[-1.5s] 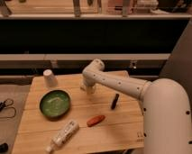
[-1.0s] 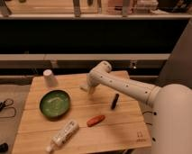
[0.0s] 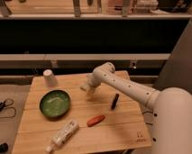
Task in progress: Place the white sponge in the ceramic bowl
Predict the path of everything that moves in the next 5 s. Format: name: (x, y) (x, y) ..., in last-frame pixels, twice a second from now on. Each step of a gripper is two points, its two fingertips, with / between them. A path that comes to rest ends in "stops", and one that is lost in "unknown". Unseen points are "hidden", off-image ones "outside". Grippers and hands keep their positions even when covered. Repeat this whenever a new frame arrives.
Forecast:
robot's right gripper: (87, 95)/(88, 78) (89, 95)/(90, 79) (88, 93)/(89, 77) (86, 94)/(88, 78) (86, 95)/(88, 80) (85, 95)/(88, 80) (85, 95)/(87, 80) (85, 95)/(88, 80) (86, 92)/(88, 83) (87, 88)/(87, 86) (87, 87)/(87, 86)

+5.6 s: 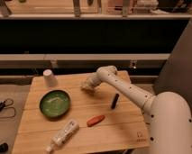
white sponge: (88, 86) (85, 85) (79, 84) (73, 87) (66, 91) (59, 93) (55, 95) (53, 99) (51, 100) (51, 101) (52, 102)
green ceramic bowl: (55, 104) (55, 104) (55, 104) (55, 104) (55, 104) (52, 107) stops
robot's right gripper: (85, 86)/(86, 85) (83, 85)/(83, 84) (78, 85)/(78, 84) (71, 88)/(71, 87) (65, 92)/(65, 91) (58, 95)/(58, 94) (54, 97)/(54, 96) (52, 100)/(52, 99) (50, 101)/(49, 100) (49, 103)/(49, 101) (54, 108)/(49, 97)

